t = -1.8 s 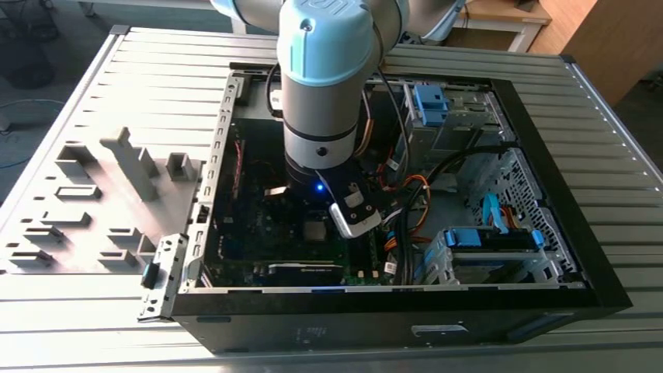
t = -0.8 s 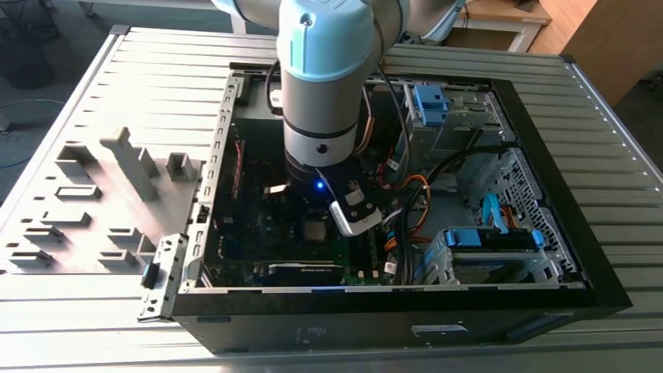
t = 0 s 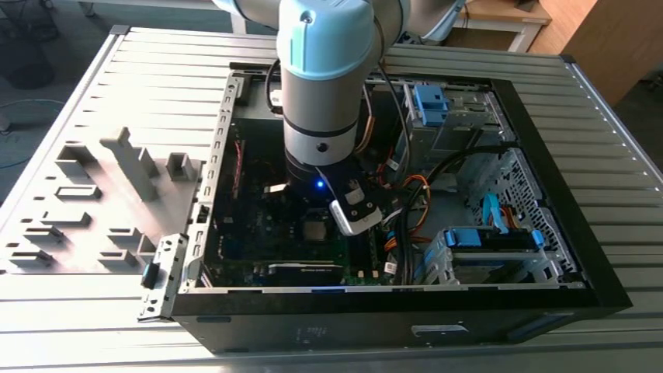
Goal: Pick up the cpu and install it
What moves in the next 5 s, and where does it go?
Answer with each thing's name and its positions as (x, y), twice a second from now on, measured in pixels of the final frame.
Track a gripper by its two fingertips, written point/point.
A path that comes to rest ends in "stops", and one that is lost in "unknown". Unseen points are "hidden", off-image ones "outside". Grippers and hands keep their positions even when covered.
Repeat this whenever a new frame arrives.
gripper: (337, 233)/(305, 235) (335, 233)/(306, 235) (334, 233)/(307, 234) (334, 232)/(307, 233) (334, 232)/(307, 233) (334, 232)/(307, 233) (333, 232)/(309, 233) (327, 233)/(315, 233) (321, 233)/(321, 233) stops

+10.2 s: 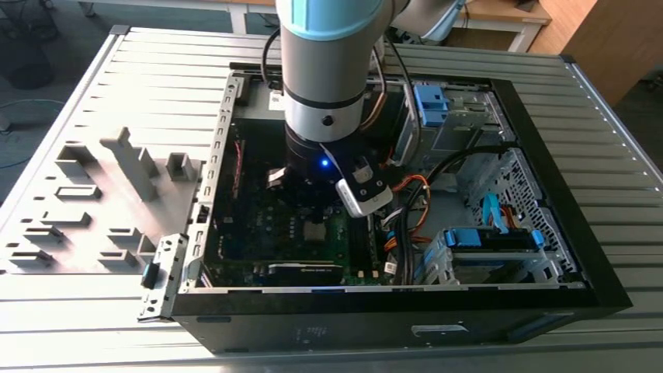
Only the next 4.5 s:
gripper: (323, 220)/(322, 220) (324, 220)/(323, 220) (326, 220)/(325, 220) (334, 220)/(333, 220) (348, 220)/(348, 220) stops

